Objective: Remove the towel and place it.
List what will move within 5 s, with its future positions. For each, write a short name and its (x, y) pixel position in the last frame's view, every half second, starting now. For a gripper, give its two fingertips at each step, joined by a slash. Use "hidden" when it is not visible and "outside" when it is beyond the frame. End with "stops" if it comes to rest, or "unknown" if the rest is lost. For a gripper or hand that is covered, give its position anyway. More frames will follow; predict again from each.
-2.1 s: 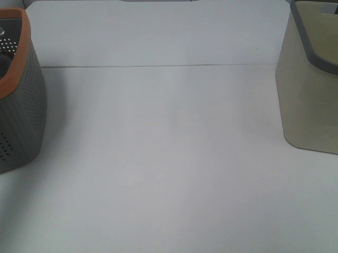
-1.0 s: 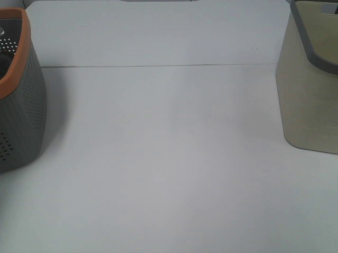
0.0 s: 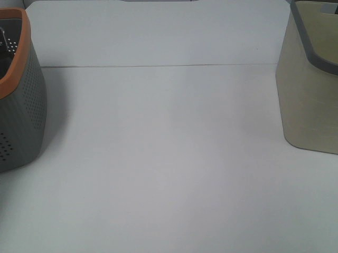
dark navy towel: (3, 66) (3, 66) (3, 66) (3, 65) (3, 64) hidden (5, 31) (72, 34) (182, 40) (188, 58) (208, 61)
right gripper: outside outside outside outside outside outside outside outside (293, 52)/(295, 41) (265, 44)/(268, 33) (255, 33)/(258, 19)

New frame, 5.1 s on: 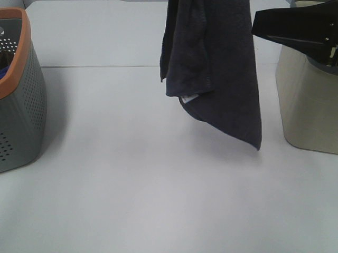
dark navy towel: (214, 62) (185, 51) (180, 60) (183, 64) (190, 60) (187, 59) (188, 58) (178, 61) (166, 66) (168, 63) (172, 51)
right gripper: (252, 30)/(256, 16) (210, 55)/(219, 41) (180, 66)/(196, 50) (158, 80)/(178, 64) (155, 95)/(171, 79) (156, 94)/(167, 81) (159, 83)/(163, 75) (168, 79)/(168, 74) (211, 68)/(209, 62) (246, 54)/(243, 49) outside

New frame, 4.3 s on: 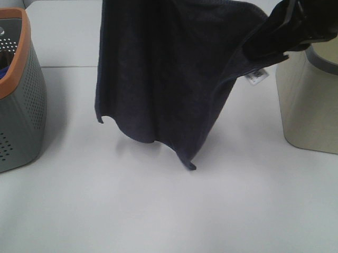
dark navy towel: (166, 69) (171, 56) (175, 44) (178, 33) (171, 36) (166, 34) (163, 69) (161, 97) (158, 112) (158, 118) (158, 127)
left gripper: outside outside outside outside outside outside (112, 69)/(116, 67) (112, 90)/(116, 89) (92, 124)/(96, 123) (83, 132)/(87, 131) (87, 135)/(92, 132)
right gripper: (246, 54)/(243, 49) outside outside outside outside outside (219, 90)/(222, 92) (220, 111)/(224, 113) (225, 140)/(229, 141) (225, 153)/(229, 154) (222, 157)/(236, 157)

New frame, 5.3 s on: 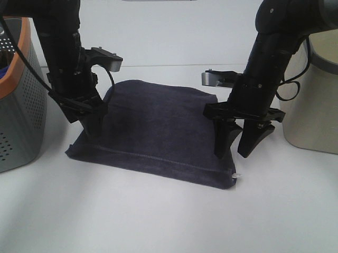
left gripper: (92, 139)/(98, 133) (99, 106)/(107, 102) (74, 22)/(108, 32) outside outside outside outside outside outside outside outside
right gripper: (219, 158)/(244, 157) (217, 121)/(243, 122) (232, 15)/(263, 18) outside outside outside outside outside outside outside outside

